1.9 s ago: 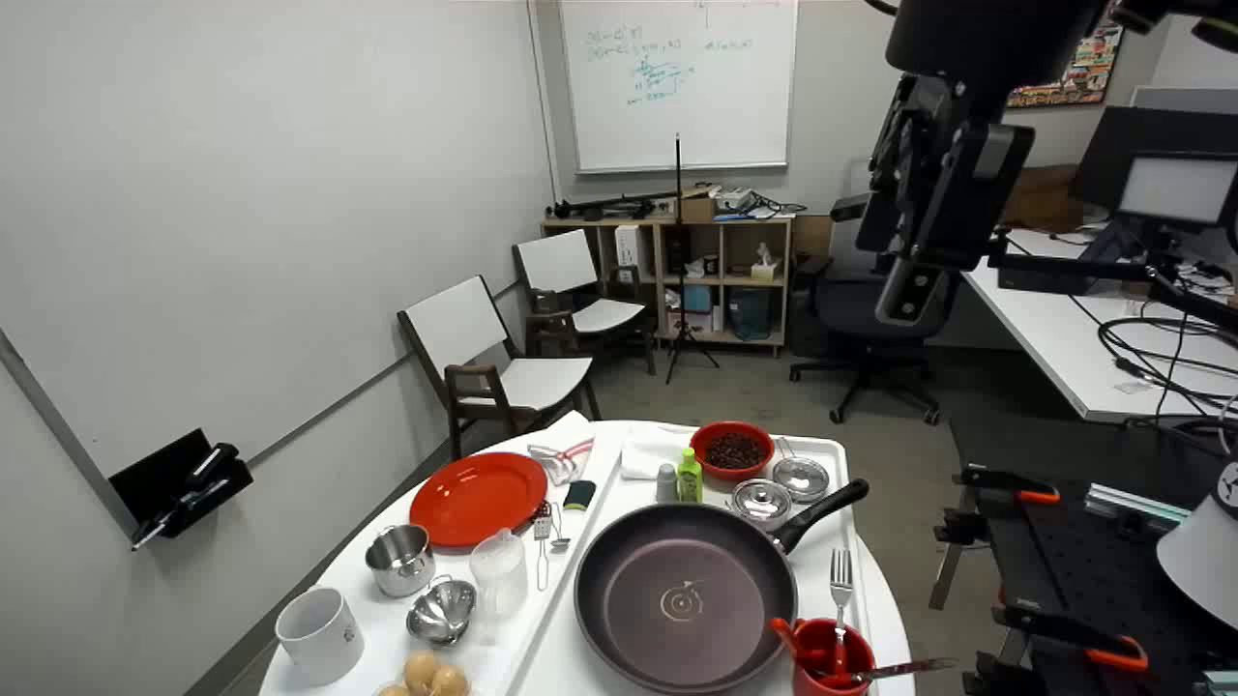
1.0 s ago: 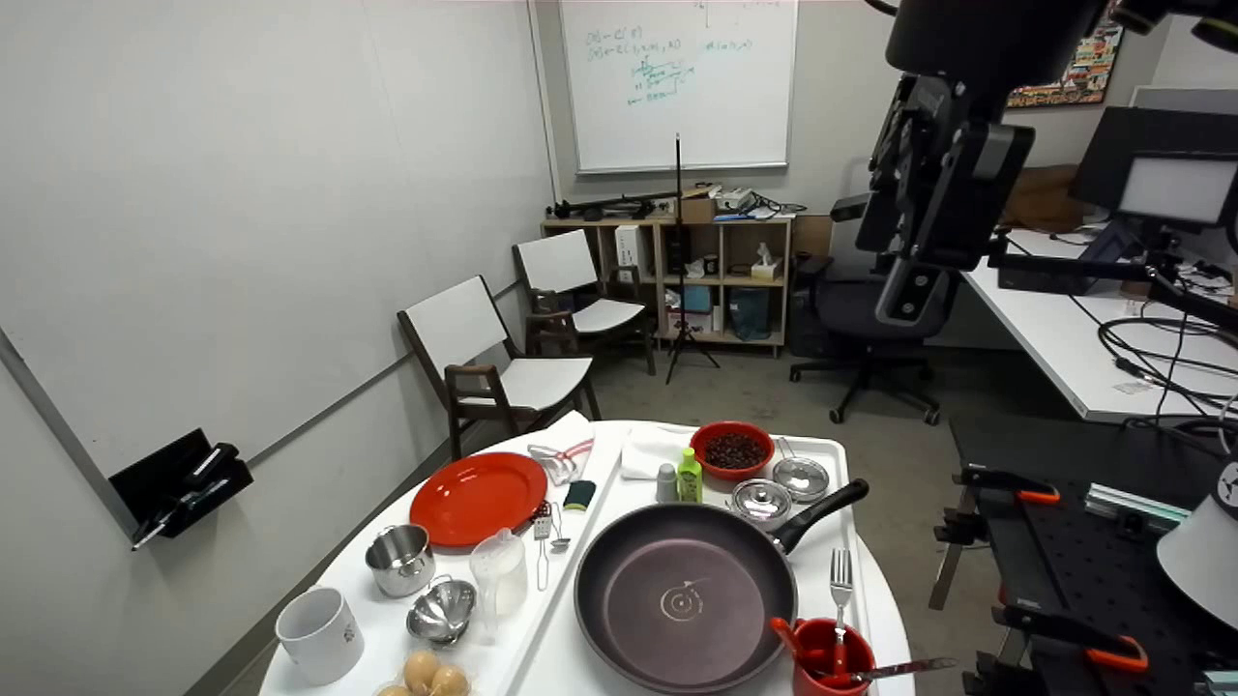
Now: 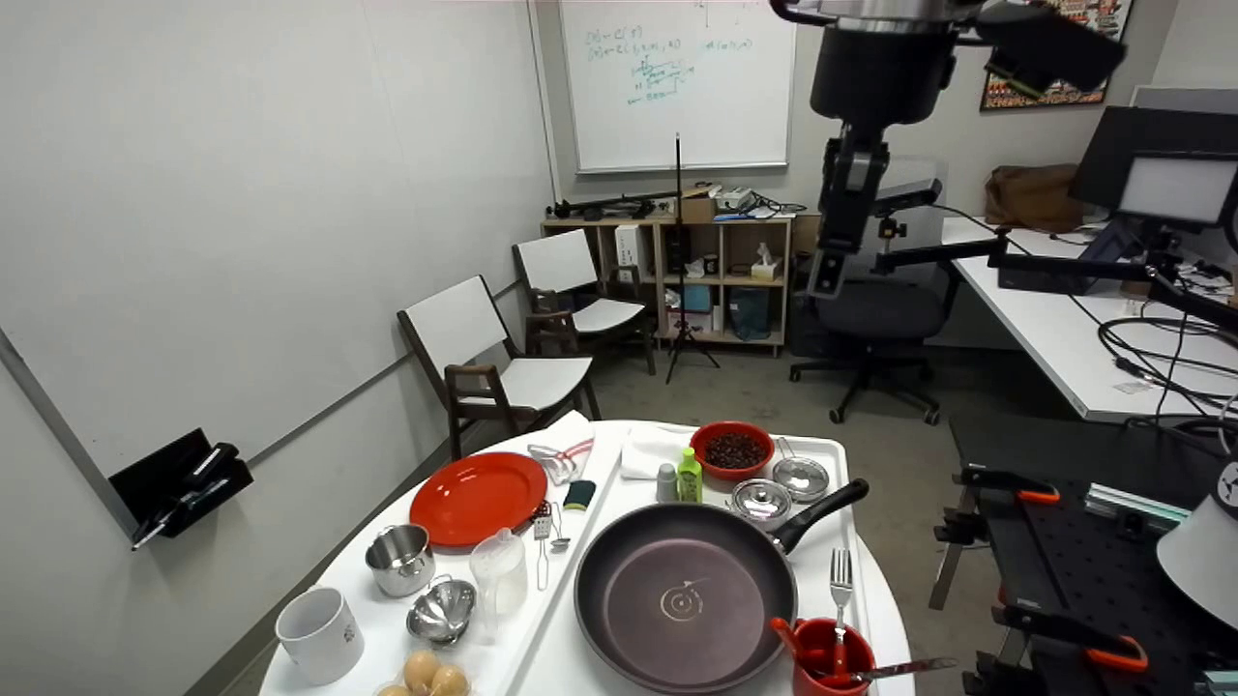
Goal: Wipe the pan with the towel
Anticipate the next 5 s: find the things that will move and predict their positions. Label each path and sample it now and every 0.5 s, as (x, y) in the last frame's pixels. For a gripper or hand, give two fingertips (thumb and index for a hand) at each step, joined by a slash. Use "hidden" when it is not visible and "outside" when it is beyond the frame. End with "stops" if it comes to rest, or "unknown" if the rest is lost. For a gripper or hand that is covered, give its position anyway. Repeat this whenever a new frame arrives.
human hand: outside outside outside (1122, 246)/(1116, 257) (1099, 282)/(1088, 294) (1115, 271)/(1105, 282) outside outside outside outside outside
gripper: (823, 243)/(817, 291) (787, 245)/(768, 275) (749, 231)/(727, 245) (715, 257)/(693, 267) (703, 309)/(682, 324) (701, 332)/(680, 349) (696, 323)/(675, 338) (695, 323)/(675, 339) (694, 327)/(674, 343) (671, 352)/(660, 373) (651, 380)/(651, 403)

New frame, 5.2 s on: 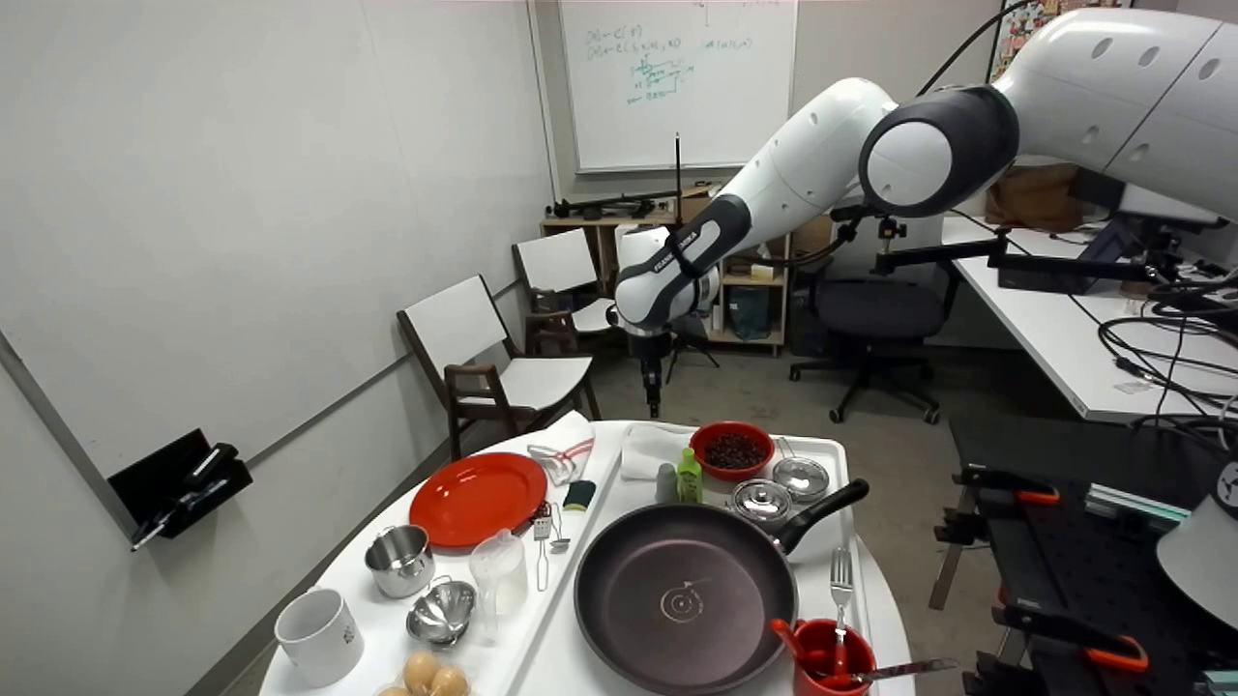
white folded towel: (656, 454) (656, 454) (656, 454) (656, 454) (656, 454) (656, 454) (656, 454) (657, 454) (656, 452) (639, 425) (614, 408)
gripper: (653, 393)/(656, 416) (659, 408)/(662, 433) (652, 415)/(646, 441) (653, 431)/(641, 458) (665, 421)/(652, 448) (670, 427)/(657, 454) (669, 430)/(657, 457) (666, 443)/(660, 455) (664, 446)/(662, 451) (646, 420)/(644, 425) (622, 376)/(619, 381)

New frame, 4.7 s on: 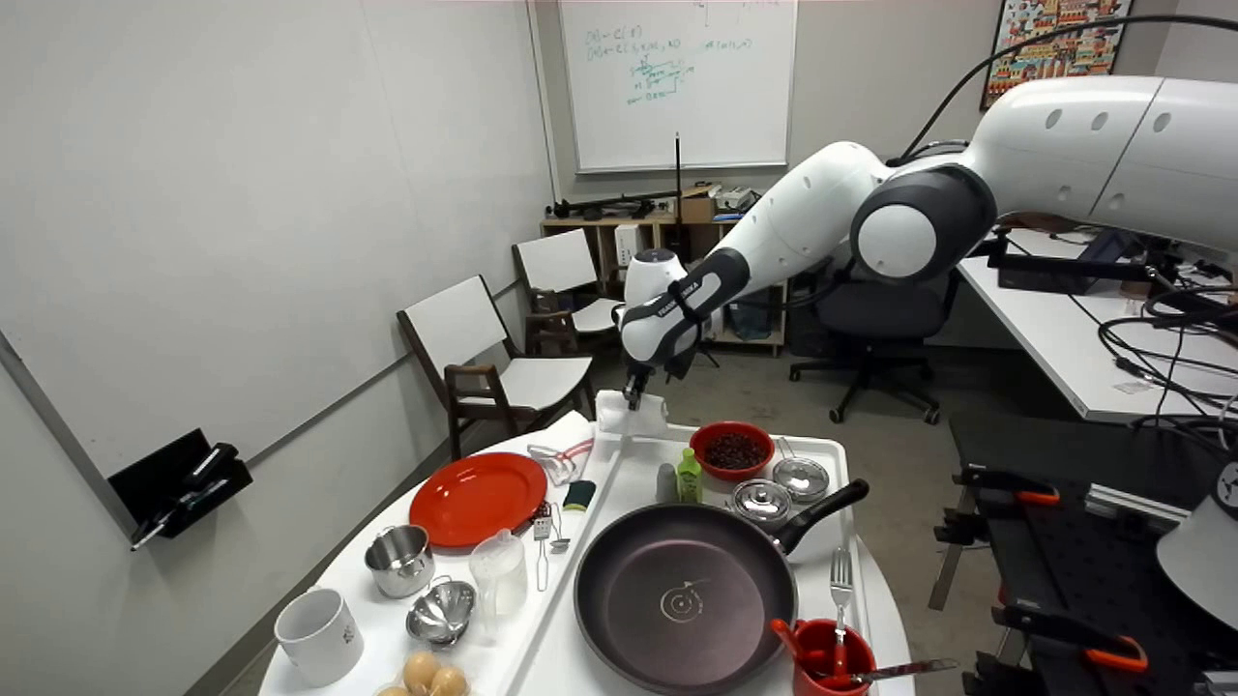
white folded towel: (631, 414) (606, 406) (581, 398) (583, 405) (603, 423) (629, 461) (656, 525) (675, 534) (696, 516) (707, 534) (707, 538)
gripper: (636, 402)/(634, 407) (615, 369)/(612, 374) (583, 377)/(581, 382) (573, 387)/(573, 392) (595, 402)/(595, 408) (630, 444)/(630, 450) (657, 509)/(658, 518) (676, 516)/(676, 524) (697, 499)/(697, 507) (708, 516)/(708, 524) (704, 521)/(704, 529)

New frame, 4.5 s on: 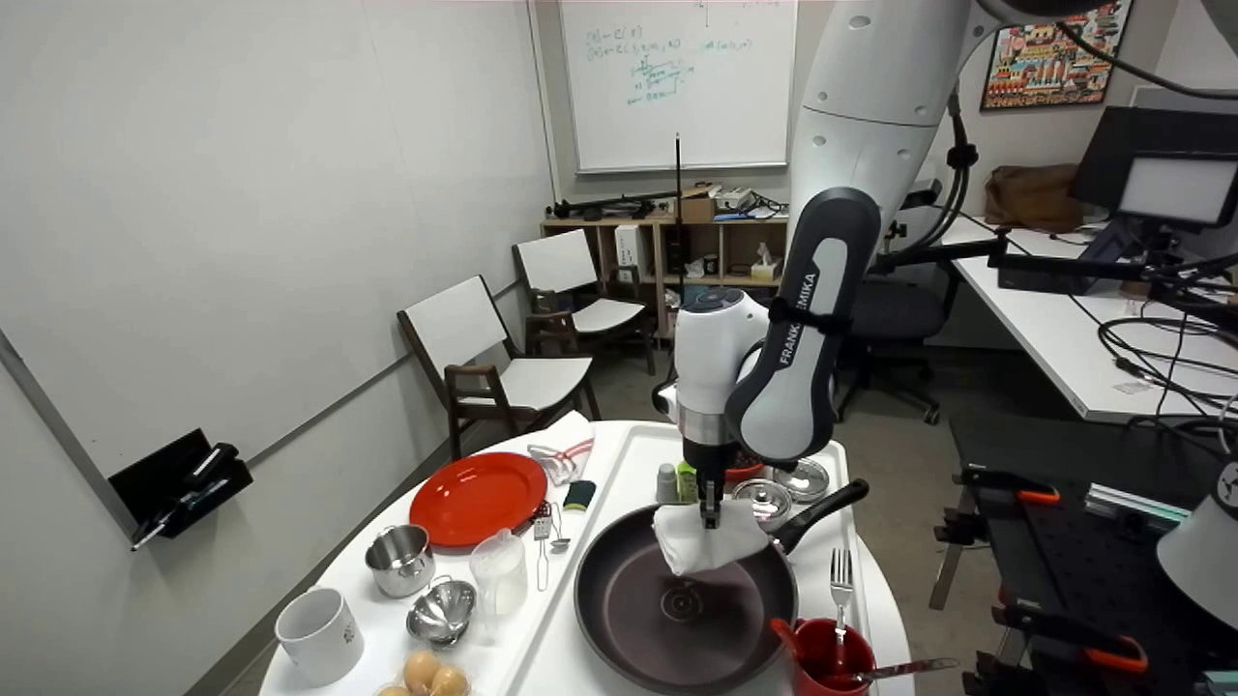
white folded towel: (708, 536) (707, 538) (705, 541) (703, 555) (705, 571) (703, 564) (685, 582) (669, 620) (670, 615) (681, 567) (673, 575)
gripper: (708, 517)/(708, 525) (704, 521)/(704, 529) (704, 520)/(704, 529) (705, 535)/(705, 543) (703, 557)/(703, 565) (707, 559)/(708, 567) (689, 565)/(689, 574) (664, 630)/(665, 640) (664, 616)/(665, 626) (689, 540)/(689, 548) (674, 564)/(675, 573)

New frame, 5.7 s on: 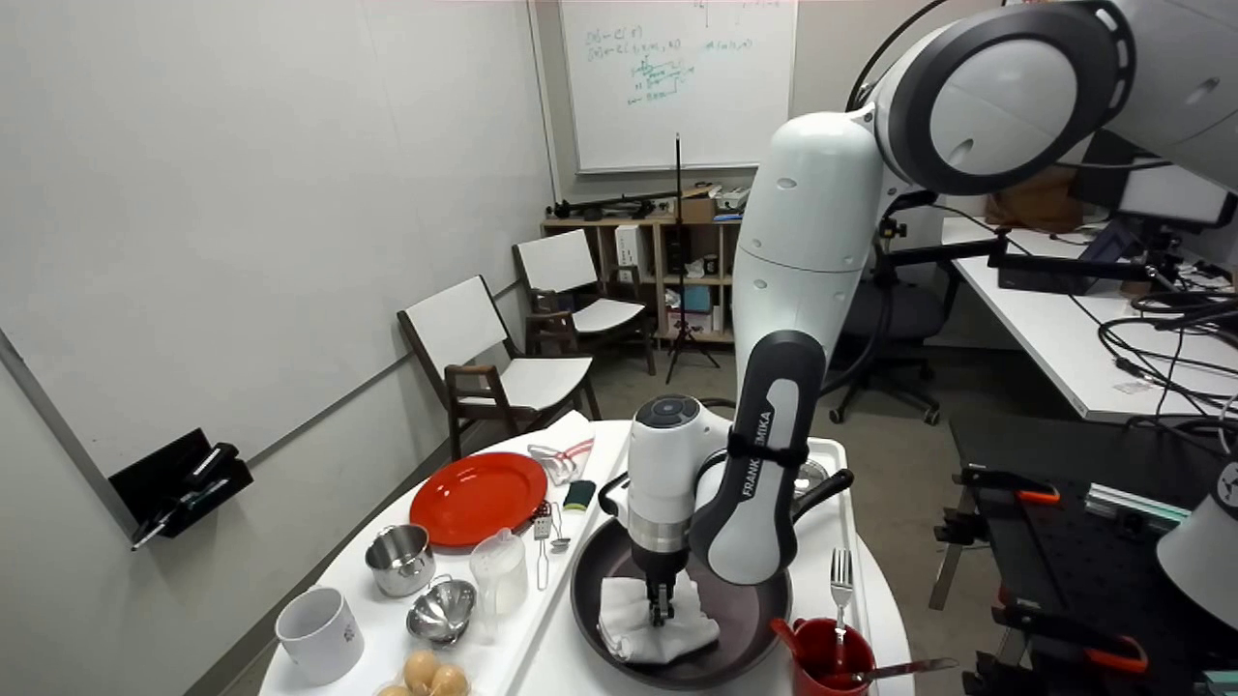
white folded towel: (656, 621) (657, 571) (672, 555) (693, 569) (707, 605) (699, 632) (680, 602) (662, 571) (646, 527) (630, 482) (628, 456)
gripper: (655, 611)/(656, 621) (654, 559)/(655, 567) (669, 547)/(669, 555) (696, 561)/(697, 570) (707, 601)/(710, 610) (698, 634)/(702, 644) (673, 590)/(676, 599) (662, 556)/(664, 564) (635, 512)/(635, 519) (632, 468)/(629, 474) (636, 445)/(631, 448)

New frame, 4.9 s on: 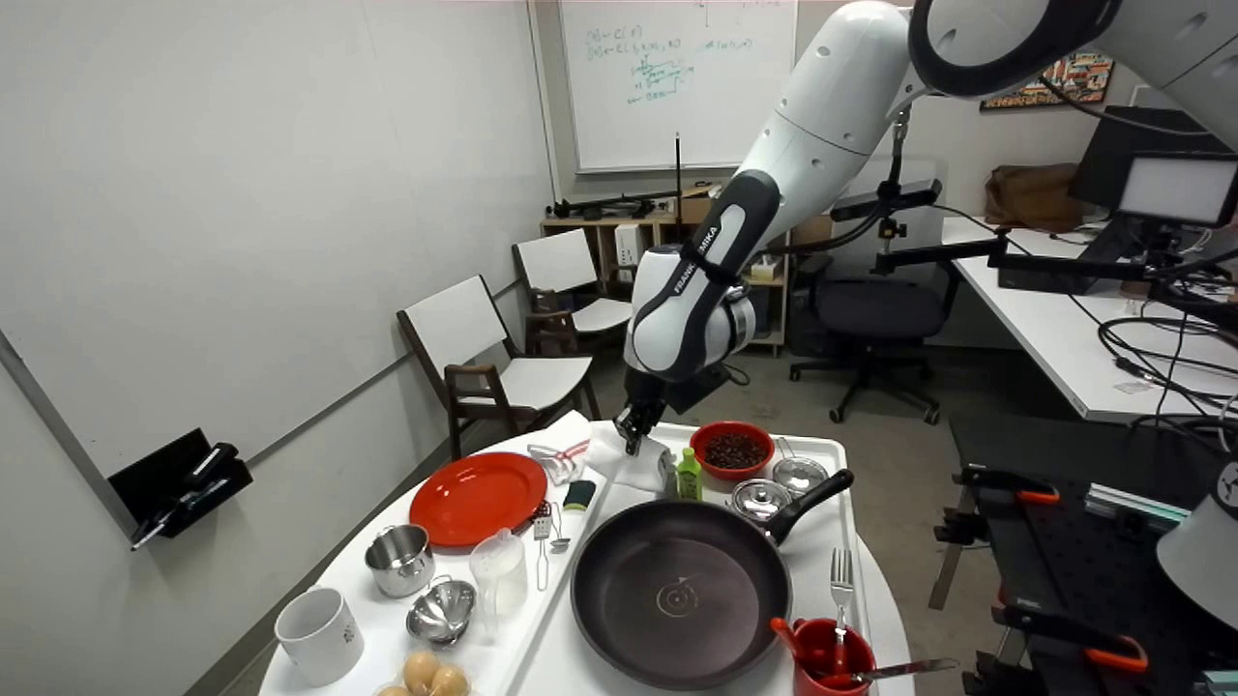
white folded towel: (629, 458) (625, 440) (628, 434) (633, 430) (638, 426) (649, 446) (659, 456) stops
human hand: outside (1178, 230)/(1172, 247) (1166, 229)/(1160, 246) (1151, 228)/(1144, 245) (1136, 226)/(1128, 244) (1134, 230)/(1126, 245) outside outside outside outside outside
gripper: (637, 449)/(632, 452) (634, 430)/(628, 431) (636, 442)/(628, 442) (634, 421)/(627, 420) (646, 414)/(639, 412) (657, 441)/(650, 439) (670, 446)/(662, 444) (676, 456)/(669, 455) (673, 456)/(666, 456) stops

